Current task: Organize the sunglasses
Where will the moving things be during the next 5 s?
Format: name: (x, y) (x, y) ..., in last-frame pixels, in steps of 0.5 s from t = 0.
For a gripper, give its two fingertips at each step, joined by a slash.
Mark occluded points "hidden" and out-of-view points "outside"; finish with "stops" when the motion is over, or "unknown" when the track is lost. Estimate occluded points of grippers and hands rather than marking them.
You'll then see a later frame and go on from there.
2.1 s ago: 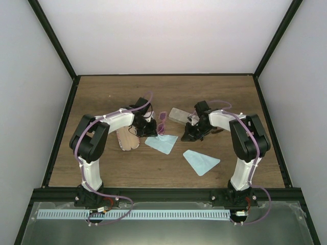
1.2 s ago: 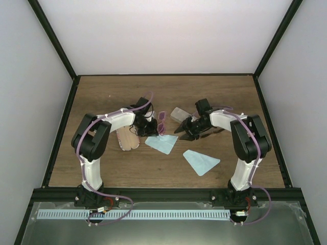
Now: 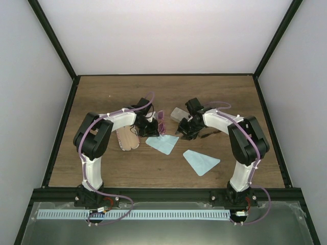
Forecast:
light blue cleaning cloth: (163, 143) (163, 143) (162, 143) (163, 142) (165, 139) (165, 138) (161, 137) (161, 134) (164, 133) (167, 131) (169, 129)
left gripper: (159, 135)/(158, 136) (159, 135)/(158, 136) (157, 134)/(156, 136) (158, 134)/(157, 136) (159, 131)/(158, 133) (159, 129)/(158, 131) (158, 126)/(157, 127) (158, 124)/(157, 125) stops
right gripper: (176, 133)/(181, 138) (175, 135)/(179, 139) (175, 136)/(177, 138) (175, 134)/(177, 136) (176, 129)/(177, 130) (174, 128)/(176, 130) (174, 130)/(175, 132) (174, 129)/(175, 130) (175, 128)/(177, 129) (178, 128)/(179, 130) (180, 129)/(181, 131)

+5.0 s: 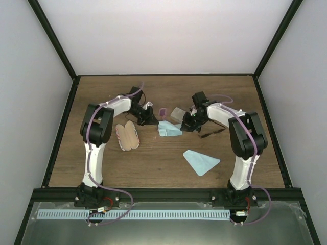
light blue cleaning cloth: (169, 129) (169, 130) (168, 129) (168, 130) (167, 135) (165, 143) (172, 139) stops
left gripper: (159, 122)/(158, 124) (158, 125)/(157, 127) (156, 123)/(155, 124) (155, 123)/(154, 124) (154, 128)/(153, 129) (155, 132)/(154, 134) (158, 130)/(156, 132) (159, 127)/(156, 129) (162, 119)/(157, 122) stops
right gripper: (180, 129)/(181, 131) (180, 126)/(181, 128) (178, 124)/(179, 126) (176, 125)/(177, 126) (176, 131)/(178, 133) (177, 138)/(179, 140) (182, 134)/(184, 135) (183, 134)/(188, 137) (185, 134)/(194, 139) (190, 163)/(201, 166) (195, 170)/(207, 173)

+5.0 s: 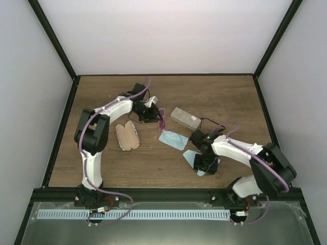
light blue cleaning cloth: (201, 162) (201, 162) (200, 162) (199, 165) (198, 165) (198, 165) (198, 165) (198, 164) (195, 160) (191, 151) (188, 146)
left gripper: (163, 119)/(158, 122) (172, 127)/(167, 129) (181, 135)/(176, 137) (181, 144)/(177, 145) (186, 152)/(182, 153) (185, 157)/(181, 158) (186, 160)/(183, 161) (187, 158)/(184, 160) (184, 149)/(182, 151) (181, 140)/(179, 141) (177, 139)/(174, 140)
right gripper: (195, 171)/(207, 174) (196, 171)/(205, 173) (196, 171)/(203, 173) (196, 176)/(199, 177) (195, 176)/(197, 177) (195, 176)/(197, 177) (194, 176)/(196, 177) (193, 173)/(195, 174) (189, 163)/(191, 164) (186, 153)/(189, 154) (187, 148)/(189, 149)

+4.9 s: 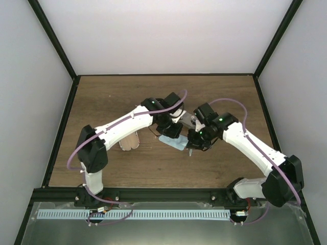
light blue cleaning cloth: (189, 145) (181, 153) (183, 152) (183, 148) (187, 147) (188, 147) (188, 147) (188, 147) (188, 147) (188, 146) (189, 144)
left gripper: (178, 137)/(175, 138) (171, 148)/(169, 148) (172, 151)/(170, 152) (173, 140)/(171, 141) (177, 137)/(175, 138) (180, 139)/(174, 139) (182, 141)/(174, 139) (187, 141)/(174, 140) (189, 142)/(173, 140) (187, 139)/(179, 139) (187, 135)/(181, 138)
right gripper: (186, 147)/(189, 148) (189, 154)/(191, 155) (191, 152)/(193, 153) (194, 149)/(196, 150) (195, 143)/(197, 144) (196, 145)/(200, 146) (197, 150)/(202, 150) (198, 156)/(203, 155) (196, 150)/(201, 150) (195, 146)/(198, 146) (190, 136)/(195, 137)

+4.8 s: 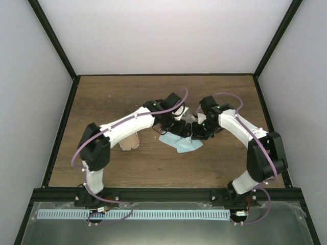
light blue cleaning cloth: (189, 144) (189, 143) (190, 143) (189, 145) (184, 154) (181, 159) (181, 159) (181, 159) (181, 159) (181, 158) (179, 156)
left gripper: (191, 136)/(183, 137) (179, 133)/(175, 138) (169, 120)/(167, 126) (163, 120)/(162, 128) (159, 125)/(158, 133) (157, 127)/(156, 134) (157, 126)/(155, 134) (156, 127)/(155, 135) stops
right gripper: (192, 139)/(195, 139) (187, 132)/(195, 133) (181, 143)/(191, 144) (180, 150)/(189, 151) (175, 163)/(183, 161) (174, 163)/(182, 161) (176, 158)/(185, 156) (180, 161)/(187, 160) (179, 159)/(187, 158) (178, 157)/(186, 156) (177, 154)/(185, 154)

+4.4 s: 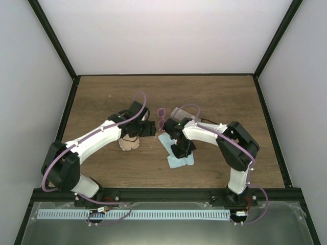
light blue cleaning cloth: (181, 159) (180, 156) (178, 154) (177, 152) (179, 153) (179, 153) (179, 152) (179, 152) (181, 150) (183, 150) (183, 149)
left gripper: (156, 128)/(155, 136) (157, 129)/(155, 136) (157, 129)/(156, 136) (158, 130)/(156, 137) (158, 130)/(157, 137) (159, 129)/(157, 137) (159, 129)/(157, 136) (159, 129)/(158, 137) (161, 131)/(159, 138) (167, 134)/(164, 141) (179, 136)/(175, 143)
right gripper: (178, 158)/(186, 157) (177, 155)/(185, 154) (176, 152)/(184, 151) (175, 149)/(183, 149) (178, 148)/(187, 148) (182, 151)/(191, 150) (184, 152)/(192, 151) (184, 149)/(193, 149) (186, 145)/(194, 145) (188, 143)/(196, 143) (191, 137)/(199, 139)

